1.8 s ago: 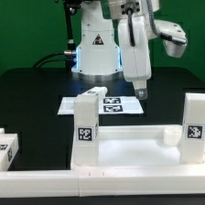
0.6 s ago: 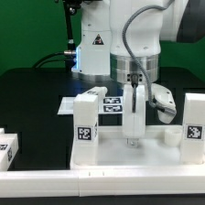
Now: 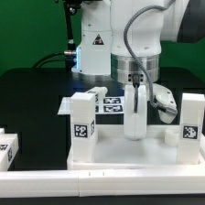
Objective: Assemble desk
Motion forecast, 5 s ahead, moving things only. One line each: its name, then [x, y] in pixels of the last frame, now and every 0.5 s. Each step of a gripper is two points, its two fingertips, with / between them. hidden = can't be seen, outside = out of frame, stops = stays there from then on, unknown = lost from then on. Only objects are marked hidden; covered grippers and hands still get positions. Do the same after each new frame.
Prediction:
white desk top with attached legs: [136, 148] [123, 139] [123, 138] [124, 135] [124, 134] [130, 132] [131, 127] [118, 122] [123, 131] [132, 141] [135, 143]
gripper: [134, 135]/[134, 137] [115, 124]/[116, 125] [102, 128]/[104, 129] [89, 129]/[91, 130] [84, 130]/[86, 130] [82, 129]/[85, 129] [97, 128]/[99, 128] [97, 129]/[98, 128] [104, 131]/[104, 131] [134, 153]/[133, 152] [136, 156]/[135, 155]

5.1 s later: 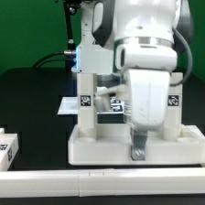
white desk top with attached legs: [135, 143] [136, 145] [137, 148] stops
gripper: [141, 161]/[140, 160] [143, 165]/[142, 165] [142, 151]/[140, 148] [126, 108]/[135, 109] [111, 53]/[136, 61] [97, 49]/[133, 54] [58, 69]/[94, 69] [57, 74]/[89, 73] [63, 84]/[88, 85] [68, 88]/[89, 88] [76, 88]/[96, 88]

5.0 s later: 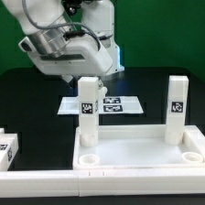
white desk leg: [92, 96] [92, 96] [92, 96] [92, 96] [92, 96] [92, 96] [90, 91] [84, 80] [93, 68] [106, 65] [111, 63]
gripper: [76, 88]/[96, 88] [72, 90]/[93, 88] [68, 95]/[89, 94] [77, 94]/[97, 98] [79, 93]/[98, 98] [81, 94]/[99, 100] [86, 95]/[94, 98] [69, 70]/[78, 71] [69, 63]/[79, 63] [100, 53]/[113, 51] [105, 44]/[121, 42]

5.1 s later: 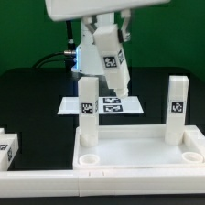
white desk leg: [112, 60] [134, 64] [151, 77] [183, 92] [199, 103] [198, 110] [198, 119] [197, 124] stops
gripper: [112, 41]/[129, 39] [128, 48]/[147, 46] [147, 62]/[166, 60] [182, 76]/[202, 75] [191, 81]/outside [187, 95]/outside [189, 101]/outside [188, 104]/outside [177, 102]/outside [180, 100]/outside [192, 100]/outside

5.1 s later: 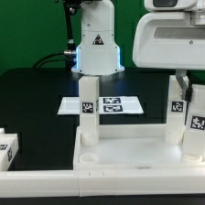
white desk leg: [198, 123] [196, 124] [195, 125] [194, 125] [193, 125] [192, 126] [192, 126] [194, 126] [197, 126] stops
gripper: [192, 100]/outside [186, 101]/[200, 104] [188, 100]/[193, 105] [199, 95]/outside [189, 97]/outside [173, 103]/outside [181, 105]/outside [187, 104]/[203, 106] [197, 103]/[203, 107] [188, 99]/outside [177, 102]/outside

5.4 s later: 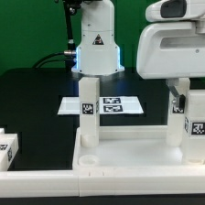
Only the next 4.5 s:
gripper: [185, 107]/outside [192, 106]/outside [197, 106]/outside [191, 106]/outside [177, 109]/outside [184, 105]/outside [190, 104]/outside [183, 103]/[197, 107] [188, 102]/[193, 107] [190, 101]/[197, 108]

